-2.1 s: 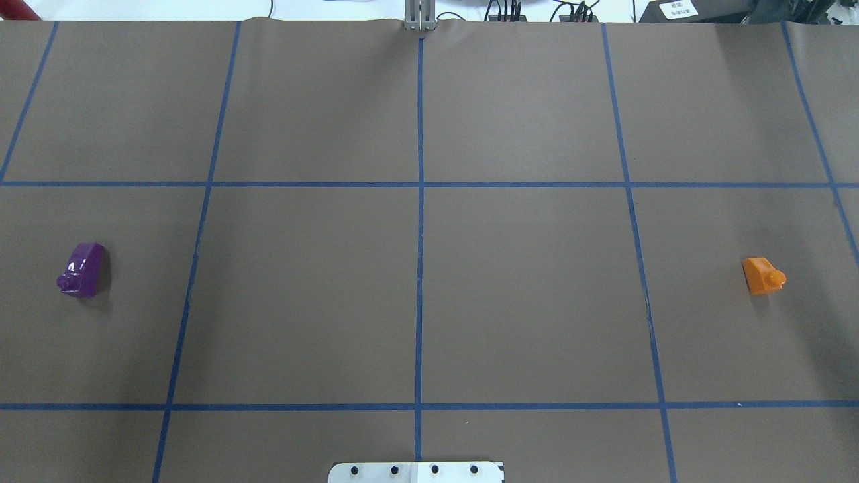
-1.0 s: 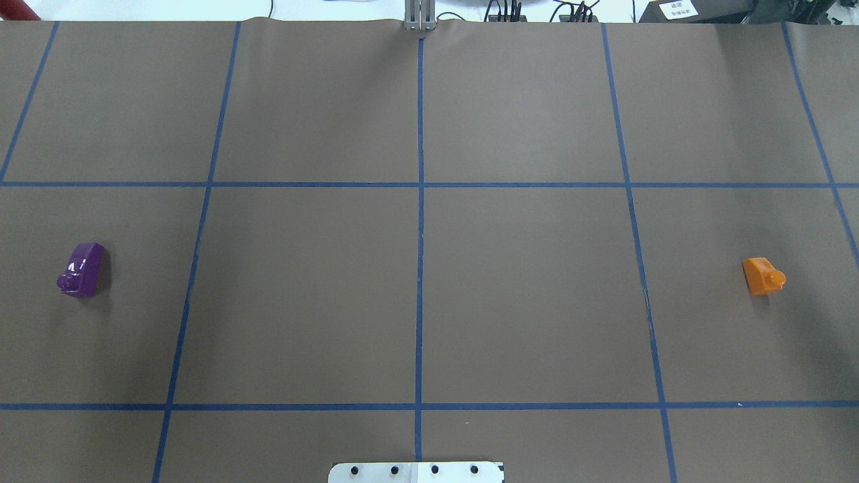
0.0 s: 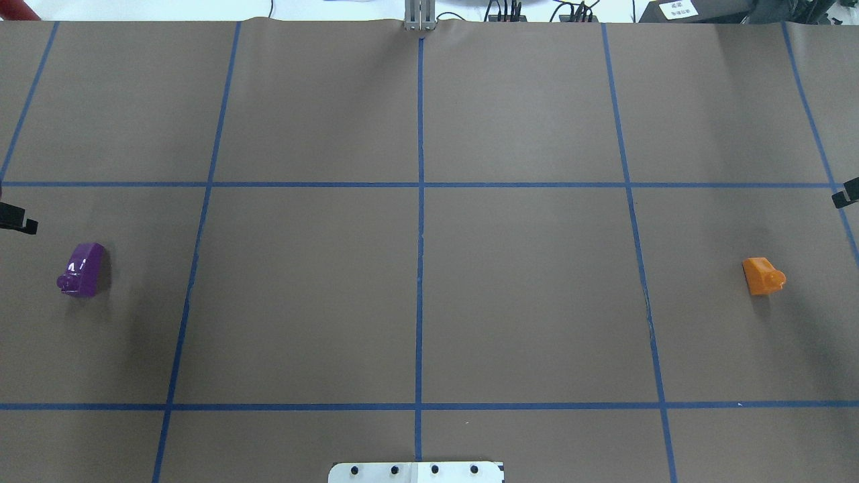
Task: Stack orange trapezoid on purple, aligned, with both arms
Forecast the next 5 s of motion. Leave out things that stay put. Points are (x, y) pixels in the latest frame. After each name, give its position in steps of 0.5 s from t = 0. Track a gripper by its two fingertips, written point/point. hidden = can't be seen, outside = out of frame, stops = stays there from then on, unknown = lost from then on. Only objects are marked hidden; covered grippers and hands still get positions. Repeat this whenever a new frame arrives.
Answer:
purple trapezoid block: (82, 270) (82, 270) (82, 270) (102, 266) (180, 251) (320, 245) (391, 249) (412, 256) (414, 262) (417, 267) (418, 271)
robot's left gripper: outside/(32, 229) (42, 263)/(91, 261) (65, 274)/(101, 274) (83, 274)/(101, 274) (171, 254)/(191, 255) (317, 246)/(336, 248) (388, 251)/(407, 252) (407, 262)/(425, 263) (407, 265)/(425, 266) (408, 271)/(426, 272) (409, 275)/(427, 276)

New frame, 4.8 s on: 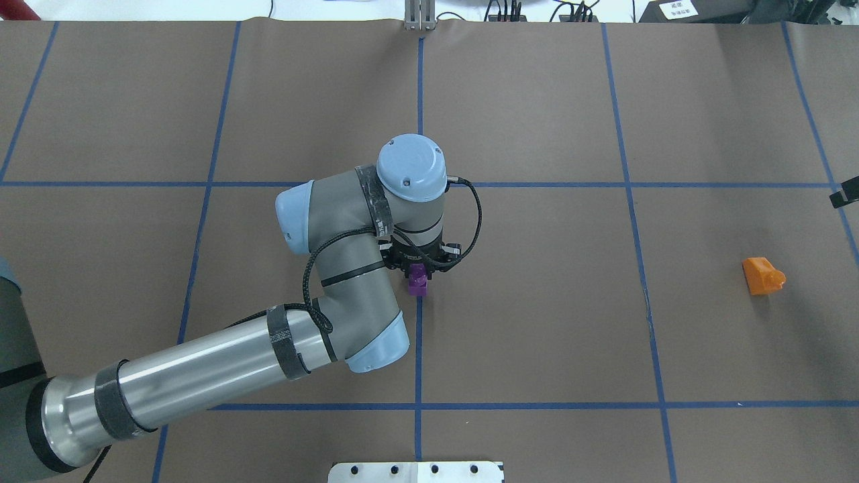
orange trapezoid block: (764, 276) (764, 276) (764, 276) (764, 276) (764, 276) (764, 276) (762, 276) (759, 275) (756, 274) (696, 240) (619, 207)
robot's left gripper: (408, 273)/(427, 274) (403, 276)/(433, 279) (394, 267)/(444, 270) (324, 250)/(378, 254) (191, 221)/(244, 235) (159, 212)/(212, 228) (158, 211)/(212, 228) (159, 212)/(212, 228) (159, 213)/(212, 229) (159, 213)/(212, 229) (142, 206)/(195, 223)
robot's right gripper: (826, 202)/outside (826, 202)/outside (825, 202)/outside (801, 212)/(849, 207) (767, 245)/(815, 242) (746, 267)/(793, 263) (748, 274)/(780, 271) (744, 277)/(774, 274) (744, 276)/(761, 274) (695, 245)/(712, 243) (606, 206)/(624, 205)

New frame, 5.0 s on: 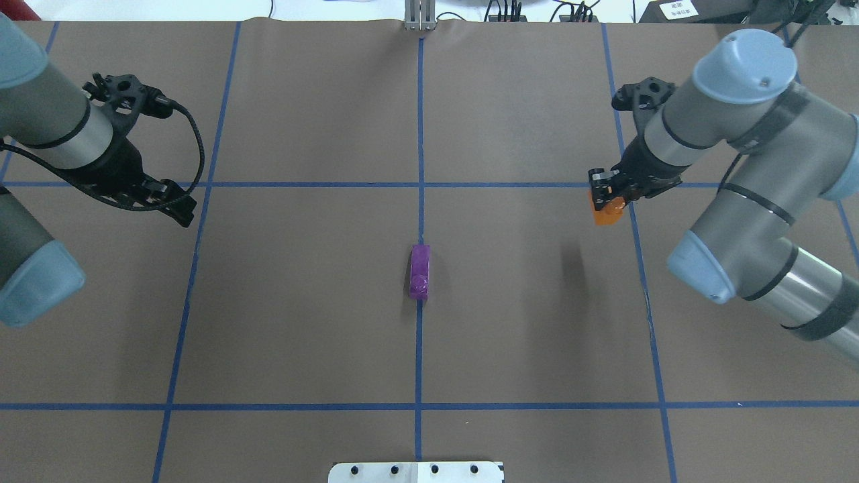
orange trapezoid block: (608, 207) (521, 231) (451, 252) (428, 267) (425, 272) stops
robot's left gripper: (135, 204)/(188, 221) (78, 187)/(129, 207) stops
robot's right gripper: (596, 207)/(614, 206) (496, 231)/(515, 231) (436, 251)/(456, 251) (415, 268)/(435, 269) (414, 273)/(433, 274) (414, 271)/(433, 271) stops

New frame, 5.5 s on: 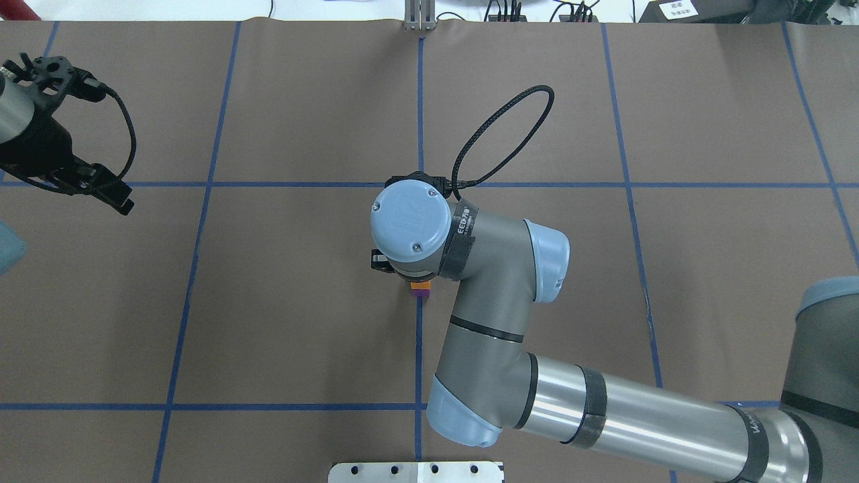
robot's left gripper: (76, 190)/(127, 209) (76, 191)/(127, 210) (76, 191)/(127, 210) (77, 191)/(127, 209) (74, 190)/(125, 209) (24, 174)/(74, 196) outside outside outside outside outside
robot's right gripper: (409, 270)/(428, 270) (409, 276)/(428, 276) (410, 280)/(429, 279) (403, 279)/(437, 278) (401, 245)/(454, 247) (502, 180)/(558, 178) (711, 151)/(764, 135) outside outside outside outside

